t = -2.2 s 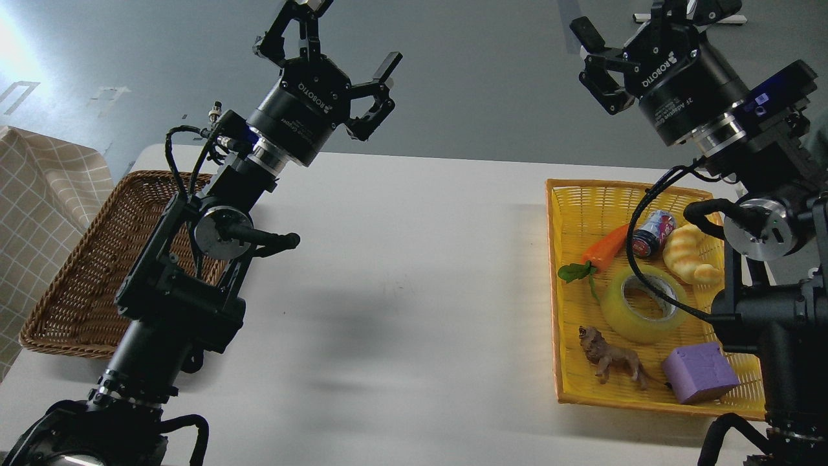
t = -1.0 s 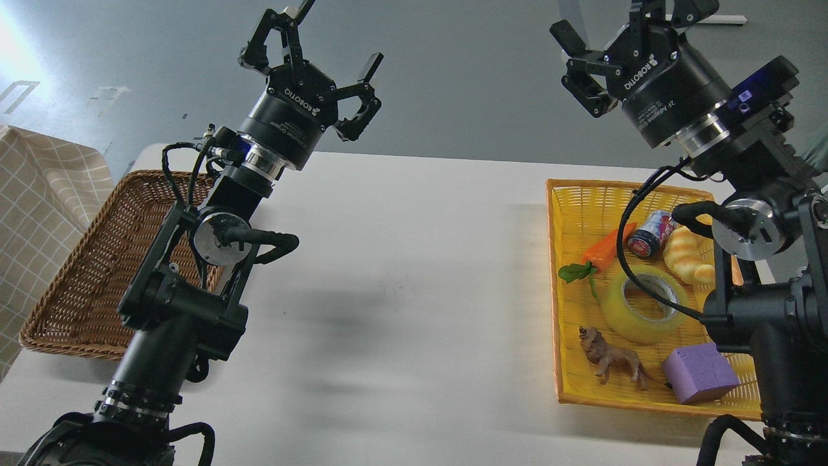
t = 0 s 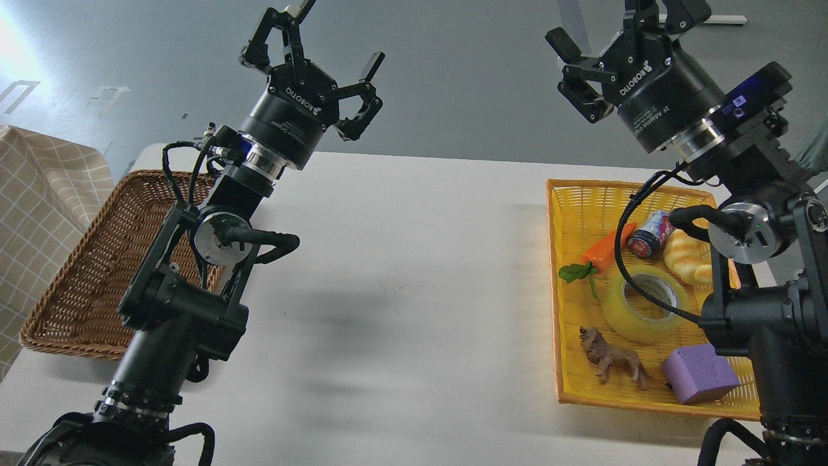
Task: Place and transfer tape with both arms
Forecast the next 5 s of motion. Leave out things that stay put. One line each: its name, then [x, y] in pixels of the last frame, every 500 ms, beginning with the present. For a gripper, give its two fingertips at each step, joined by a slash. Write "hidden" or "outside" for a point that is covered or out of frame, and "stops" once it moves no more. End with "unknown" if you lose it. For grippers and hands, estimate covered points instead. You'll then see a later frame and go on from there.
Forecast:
robot's left gripper: outside/[374, 50] outside/[376, 48] outside/[374, 50] [319, 1]/[379, 56] [321, 11]/[379, 64] [319, 19]/[377, 72] [316, 22]/[374, 74] [312, 20]/[370, 72] [312, 27]/[369, 78] [310, 36]/[367, 86] [311, 34]/[368, 84]
robot's right gripper: outside/[555, 25] outside/[555, 25] outside/[554, 30] [613, 20]/[607, 76] [686, 115]/[712, 148] [720, 125]/[743, 151] [775, 79]/[787, 114] [748, 144]/[797, 157] [679, 244]/[732, 244] [671, 270]/[722, 273] [667, 283]/[716, 286]

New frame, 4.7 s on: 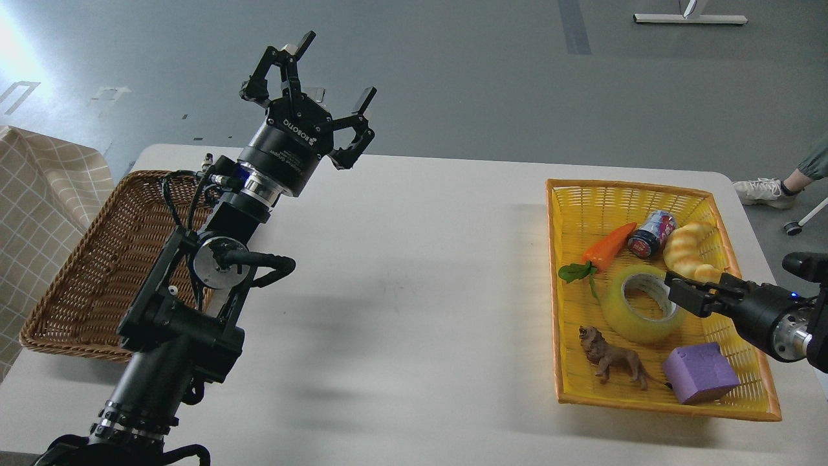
yellow tape roll: [646, 303] [646, 303] [646, 303] [644, 303] [643, 304] [642, 304] [639, 304] [643, 270] [634, 209] [545, 182] [441, 222]
robot's left gripper: [310, 36]/[367, 86] [313, 34]/[370, 84] [311, 33]/[369, 83] [312, 34]/[369, 85] [312, 35]/[368, 85] [312, 36]/[368, 86] [312, 38]/[368, 88] [310, 39]/[366, 88] [308, 38]/[364, 88] [299, 36]/[355, 87] [279, 35]/[337, 84]
robot's right gripper: [666, 276]/[716, 278] [661, 289]/[705, 291] [664, 292]/[692, 294] [662, 295]/[690, 297] [659, 291]/[678, 292] [661, 293]/[676, 294] [662, 295]/[672, 296] [676, 269]/[681, 270] [662, 193]/[667, 193] [583, 145]/[586, 144] [461, 204]/[463, 203]

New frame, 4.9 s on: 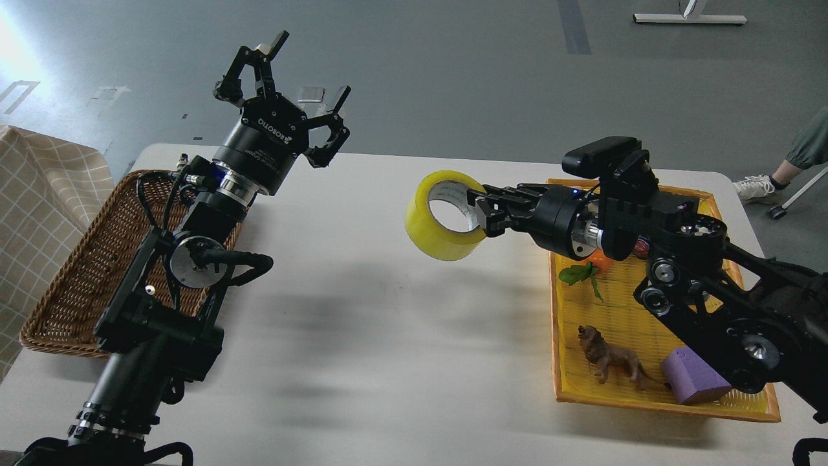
yellow tape roll: [446, 215] [415, 252] [405, 278] [409, 282] [413, 286] stops
robot's left gripper: [283, 35]/[341, 84] [268, 37]/[327, 84] [256, 43]/[316, 90] [257, 45]/[317, 92] [260, 44]/[321, 92] [261, 47]/[321, 94] [276, 44]/[335, 93] [305, 29]/[359, 84] [307, 17]/[364, 74] [306, 5]/[366, 65] [291, 1]/[353, 59]
robot's right gripper: [476, 192]/[479, 192] [436, 235]/[438, 234] [425, 258]/[428, 257] [422, 269]/[441, 262] [415, 267]/[458, 253] [447, 189]/[494, 186] [493, 103]/[524, 130] [581, 3]/[548, 69] outside/[622, 27] outside/[611, 28] outside/[606, 29]

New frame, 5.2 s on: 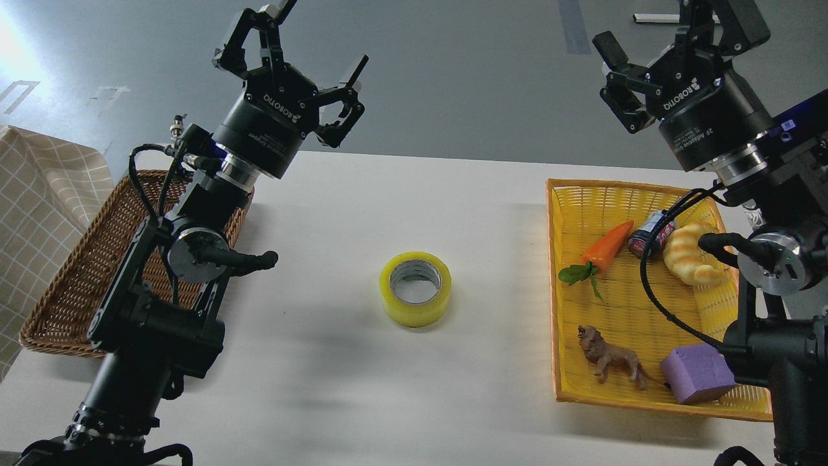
robot's left gripper: outside/[357, 52] outside/[358, 62] [383, 10]/[368, 45] [483, 142]/[436, 127] [427, 191]/[384, 177] [401, 231]/[360, 216] [424, 248]/[383, 234] [415, 254]/[373, 240] [432, 265]/[391, 246] [416, 258]/[385, 222] [414, 277]/[386, 236]
robot's right gripper: outside/[604, 29] outside/[598, 10] outside/[592, 28] outside/[590, 43] outside/[585, 21] outside/[582, 9] outside/[581, 19] outside/[580, 30] outside/[581, 33] outside/[581, 34] outside/[580, 43]

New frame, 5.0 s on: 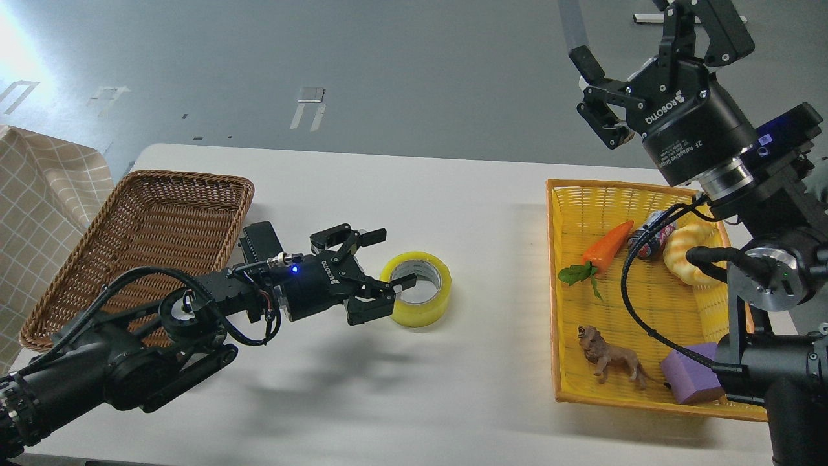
yellow tape roll: [415, 289] [415, 289] [415, 289] [415, 289] [415, 289] [415, 289] [415, 288] [401, 283] [397, 242] [324, 190] [199, 165]
robot's left gripper: [414, 278]/[387, 237] [435, 300]/[409, 259] [428, 283]/[401, 245] [411, 279]/[383, 245] [411, 276]/[383, 245] [412, 274]/[393, 254] [407, 277]/[403, 272] [395, 259]/[395, 259] [387, 226]/[387, 226] [316, 163]/[316, 163] [176, 142]/[176, 142]
robot's right gripper: outside/[580, 43] outside/[581, 48] outside/[582, 59] [642, 5]/[580, 73] [641, 15]/[580, 81] [638, 31]/[580, 94] [638, 45]/[581, 107] [636, 56]/[581, 116] [636, 58]/[581, 118] [635, 61]/[580, 120] [621, 67]/[569, 125]

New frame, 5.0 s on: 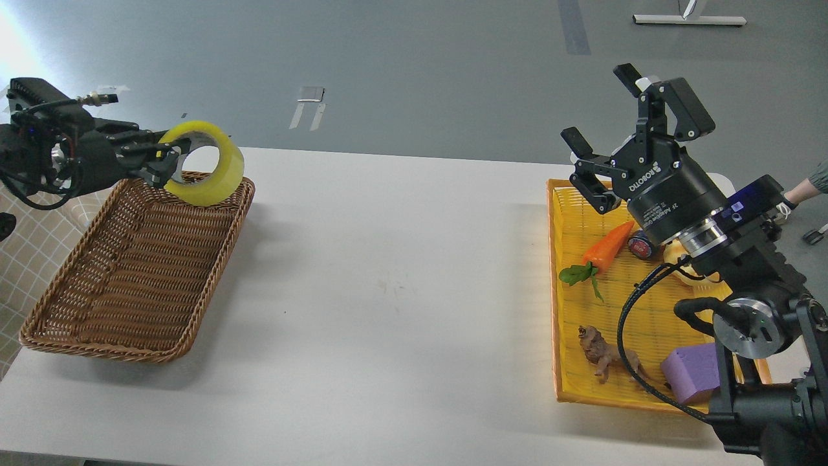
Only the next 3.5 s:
yellow tape roll: [202, 163] [132, 213] [132, 242] [137, 256] [142, 261] stops
robot's left gripper: [182, 141]/[182, 141] [109, 197]/[109, 197] [112, 223]/[112, 223] [124, 239]/[111, 233] [130, 246]/[95, 228] [141, 169]/[93, 165] [202, 11]/[202, 60] outside
robot's right gripper: [622, 66]/[571, 125] [617, 70]/[566, 129] [616, 73]/[566, 131] [617, 78]/[567, 135] [616, 79]/[566, 136] [615, 79]/[566, 136] [614, 63]/[564, 123] [618, 10]/[563, 77]

